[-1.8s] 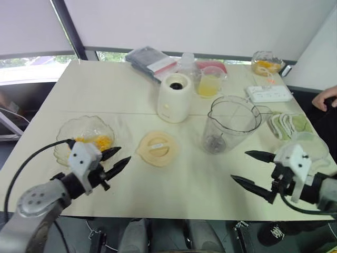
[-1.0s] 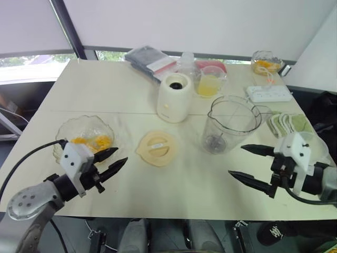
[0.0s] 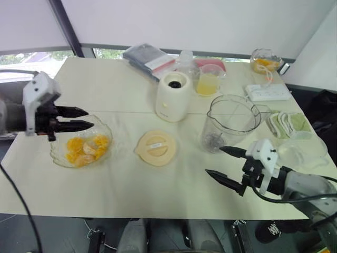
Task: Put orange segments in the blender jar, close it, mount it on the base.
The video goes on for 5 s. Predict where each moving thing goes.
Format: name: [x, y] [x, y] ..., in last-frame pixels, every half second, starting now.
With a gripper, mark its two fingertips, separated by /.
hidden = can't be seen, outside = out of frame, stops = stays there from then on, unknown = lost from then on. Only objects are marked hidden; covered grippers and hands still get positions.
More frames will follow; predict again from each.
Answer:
peeled orange segment: [102, 149] [102, 149] [102, 149] [102, 149] [102, 149] [102, 149] [102, 149] [102, 148] [104, 147] [105, 146] [98, 139]
left gripper: [88, 114]/[94, 124] [81, 131]/[80, 143] [90, 132]/[90, 143] [97, 132]/[97, 142] [103, 132]/[105, 142] [104, 132]/[107, 142] [106, 133]/[109, 143] [109, 134]/[111, 143] [109, 135]/[111, 141] [110, 136]/[112, 140] [100, 132]/[102, 135]
right gripper: [219, 148]/[205, 170] [211, 149]/[196, 169] [210, 152]/[193, 170] [210, 153]/[192, 171] stops

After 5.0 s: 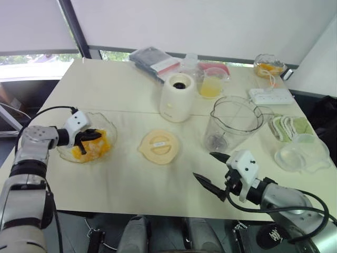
peeled orange segment: [98, 139] [99, 128] [109, 109] [126, 86] [197, 73] [248, 98] [246, 118] [220, 144] stops
left gripper: [100, 132]/[102, 135] [103, 123]/[105, 125] [113, 103]/[115, 105] [131, 79]/[133, 82] [204, 67]/[206, 70] [256, 92]/[258, 97] [254, 113]/[256, 119] [247, 99]/[251, 125] [217, 111]/[221, 136] [187, 124]/[191, 147] [196, 140]/[198, 166]
right gripper: [209, 153]/[193, 173] [208, 150]/[194, 171] [208, 151]/[194, 171] [209, 152]/[195, 172] [215, 162]/[200, 180] [223, 170]/[205, 186] [225, 174]/[205, 188] [223, 174]/[204, 189] [259, 172]/[233, 179] [295, 170]/[262, 169] [326, 173]/[305, 169]

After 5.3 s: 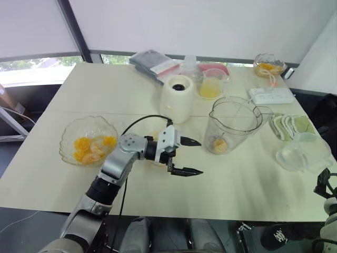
clear plastic measuring cup: [303, 152] [303, 152] [303, 152] [302, 150] [301, 149] [300, 147] [303, 147] [306, 143] [308, 123] [308, 95] [305, 84]
right gripper: [336, 172]/[326, 168] [336, 174]/[320, 170] [336, 169]/[314, 167] [335, 164]/[314, 162] [332, 159]/[315, 159] [326, 155]/[315, 155] [325, 154]/[317, 154] [324, 149]/[319, 150] [327, 129]/[322, 131] [330, 97]/[325, 100] [329, 86]/[323, 88]

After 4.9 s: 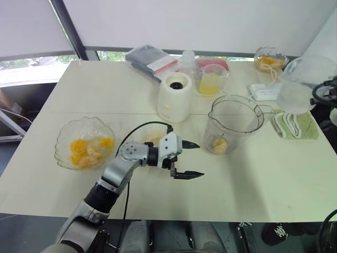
clear plastic measuring cup: [307, 84] [299, 84] [291, 85] [284, 85] [283, 83] [279, 87] [274, 90] [273, 91] [275, 92] [291, 85] [310, 116]
left gripper: [200, 147]/[204, 174] [195, 137]/[202, 163] [191, 127]/[200, 153] [185, 116]/[197, 139] [185, 114]/[199, 138] [188, 111]/[201, 135] [188, 110]/[202, 133] [189, 110]/[202, 134] [189, 110]/[203, 134] [189, 111]/[202, 135] [187, 113]/[200, 137]
right gripper: [330, 86]/[324, 89] [324, 85]/[319, 88] [319, 84]/[314, 87] [315, 83]/[310, 86] [314, 80]/[309, 84] [309, 82]/[305, 86] [303, 84]/[299, 87] [301, 85]/[296, 89] [303, 85]/[298, 89] [321, 84]/[316, 87] [332, 123]/[327, 126]

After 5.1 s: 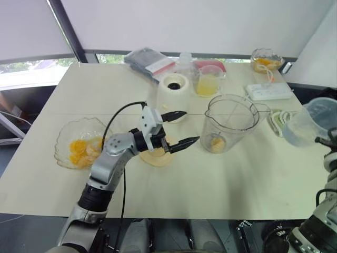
clear plastic measuring cup: [313, 122] [309, 136] [302, 143] [298, 144] [295, 145] [295, 145] [296, 146] [298, 147] [301, 149] [303, 151] [303, 151]
left gripper: [187, 113]/[200, 137] [185, 115]/[197, 139] [183, 118]/[195, 142] [182, 118]/[195, 143] [182, 119]/[194, 143] [183, 120]/[195, 145] [176, 120]/[186, 144] [168, 122]/[176, 144] [162, 126]/[165, 146] [156, 130]/[154, 148] [157, 133]/[155, 152]
right gripper: [334, 131]/[329, 133] [328, 143]/[323, 145] [320, 149]/[313, 150] [324, 152]/[308, 154] [328, 156]/[302, 159] [333, 167]/[301, 164] [296, 153]/[266, 150] [263, 144]/[237, 147] [240, 146]/[217, 156] [216, 148]/[197, 166] [215, 149]/[196, 166]

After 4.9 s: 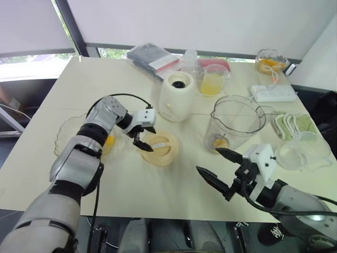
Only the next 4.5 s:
beige blender lid: [158, 148] [158, 148] [158, 148] [159, 149] [161, 149] [158, 129] [176, 96] [218, 84] [231, 86] [237, 90]
left gripper: [156, 133]/[154, 151] [162, 135]/[158, 153] [164, 137]/[162, 154] [163, 140]/[162, 153] [163, 144]/[163, 151] [160, 123]/[160, 130] [177, 92]/[177, 99] [219, 78]/[218, 86] [232, 80]/[231, 88] [238, 83]/[238, 92]
right gripper: [215, 149]/[196, 166] [215, 151]/[195, 168] [217, 150]/[197, 166] [218, 151]/[198, 166] [219, 151]/[198, 167] [220, 149]/[199, 165] [225, 150]/[204, 162] [230, 152]/[208, 164] [259, 147]/[234, 155] [279, 144]/[252, 149]

